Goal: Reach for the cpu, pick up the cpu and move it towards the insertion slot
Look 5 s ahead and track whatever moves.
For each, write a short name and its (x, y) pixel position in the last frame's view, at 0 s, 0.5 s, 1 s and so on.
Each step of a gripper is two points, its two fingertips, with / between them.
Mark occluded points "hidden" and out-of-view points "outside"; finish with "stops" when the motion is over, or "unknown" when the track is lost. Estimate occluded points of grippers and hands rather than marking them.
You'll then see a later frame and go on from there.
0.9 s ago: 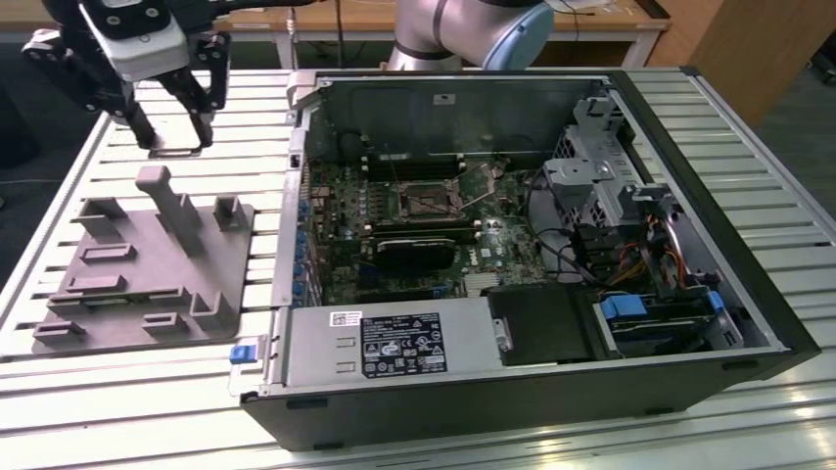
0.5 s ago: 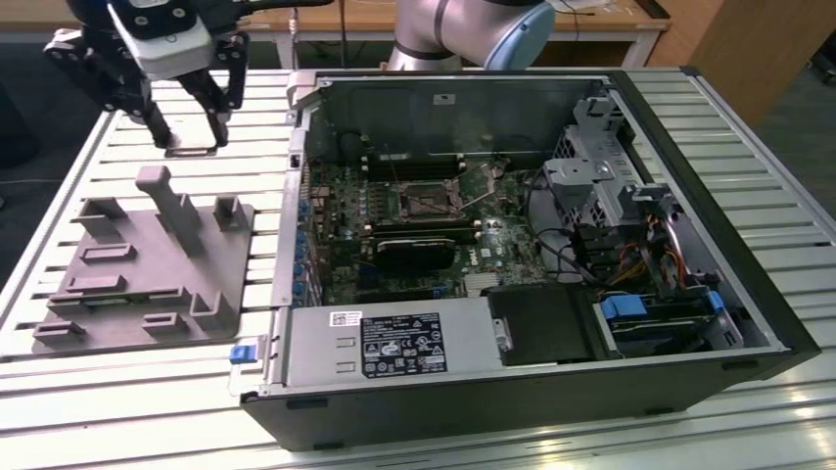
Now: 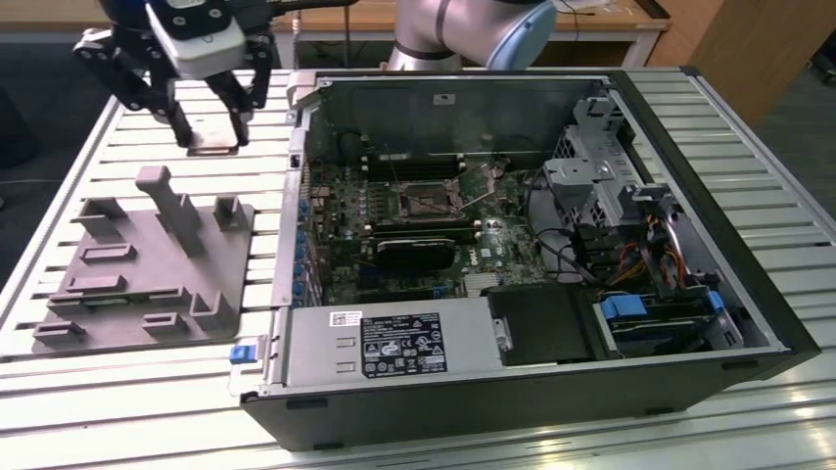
square silver CPU: (213, 136) (236, 135) (259, 134) (281, 134) (302, 133) (324, 132) (346, 131) (366, 130) (379, 130) (388, 130) (392, 133)
gripper: (252, 140)/(203, 142) (274, 140)/(226, 141) (296, 139)/(248, 140) (317, 138)/(270, 139) (338, 138)/(292, 138) (359, 137)/(313, 137) (380, 136)/(334, 136) (397, 136)/(352, 135) (413, 135)/(369, 135) (415, 135)/(371, 135) (420, 137)/(377, 138)

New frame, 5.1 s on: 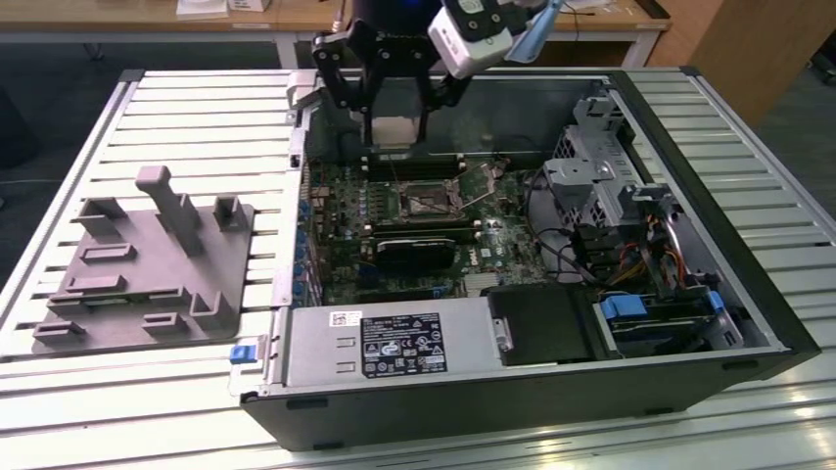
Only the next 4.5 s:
square silver CPU: (393, 133) (404, 134) (415, 134) (426, 134) (437, 130) (445, 125) (452, 120) (454, 116) (455, 111) (457, 106)
gripper: (422, 138)/(378, 139) (429, 139)/(386, 141) (439, 139)/(397, 143) (453, 138)/(411, 141) (461, 134)/(420, 137) (467, 129)/(427, 132) (475, 125)/(435, 128) (479, 119)/(440, 122) (479, 113)/(440, 115) (479, 109)/(441, 112)

